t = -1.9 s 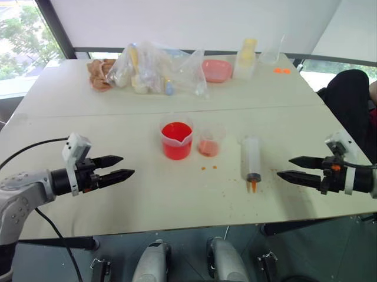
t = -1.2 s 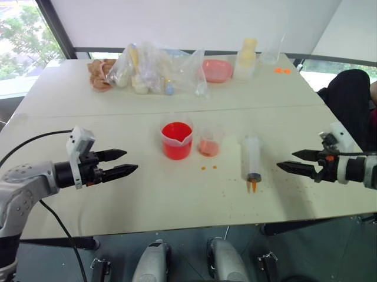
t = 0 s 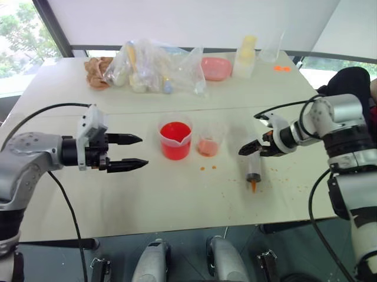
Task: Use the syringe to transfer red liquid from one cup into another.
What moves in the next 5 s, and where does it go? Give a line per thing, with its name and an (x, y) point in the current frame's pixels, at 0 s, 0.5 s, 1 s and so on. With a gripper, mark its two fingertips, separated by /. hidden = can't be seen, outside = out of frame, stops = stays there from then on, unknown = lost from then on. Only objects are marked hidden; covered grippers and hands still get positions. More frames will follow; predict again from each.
clear syringe with orange tip: (253, 159) (245, 143) (204, 63) (174, 83) (166, 96) (167, 98) (169, 97) (170, 96) (166, 95) (164, 94) (169, 87)
left gripper: (143, 140)/(148, 162) (138, 134)/(145, 155) (117, 100)/(129, 118) (117, 64)/(131, 83) (145, 44)/(158, 67) (152, 45)/(165, 68) (163, 51)/(169, 68) (166, 56)/(166, 63) (159, 54)/(160, 61) (139, 72)/(143, 82) (132, 79)/(138, 90)
right gripper: (259, 154)/(239, 153) (247, 136)/(234, 138) (213, 55)/(193, 61) (183, 74)/(164, 82) (173, 88)/(156, 97) (174, 90)/(157, 99) (177, 90)/(160, 97) (177, 89)/(160, 96) (173, 89)/(157, 96) (171, 88)/(155, 96) (177, 82)/(159, 89)

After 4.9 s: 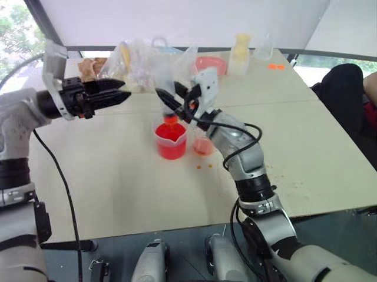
clear syringe with orange tip: (166, 87) (182, 88) (198, 90) (211, 93) (211, 95) (211, 95) (209, 97) (207, 100) (222, 86) (259, 109) (268, 139)
left gripper: (125, 83)/(131, 93) (156, 62)/(162, 75) (186, 42)/(194, 57) (211, 24)/(219, 42) (211, 35)/(216, 50) (215, 48)/(215, 55) (213, 54)/(214, 60) (211, 59)/(212, 66) (213, 58)/(217, 68) (194, 115)/(197, 125) (188, 148)/(191, 158)
right gripper: (173, 82)/(156, 89) (190, 84)/(172, 89) (207, 85)/(188, 89) (220, 88)/(201, 91) (219, 90)/(200, 94) (219, 91)/(200, 94) (217, 91)/(198, 95) (215, 92)/(196, 96) (232, 79)/(211, 82) (259, 101)/(249, 103) (263, 129)/(257, 131)

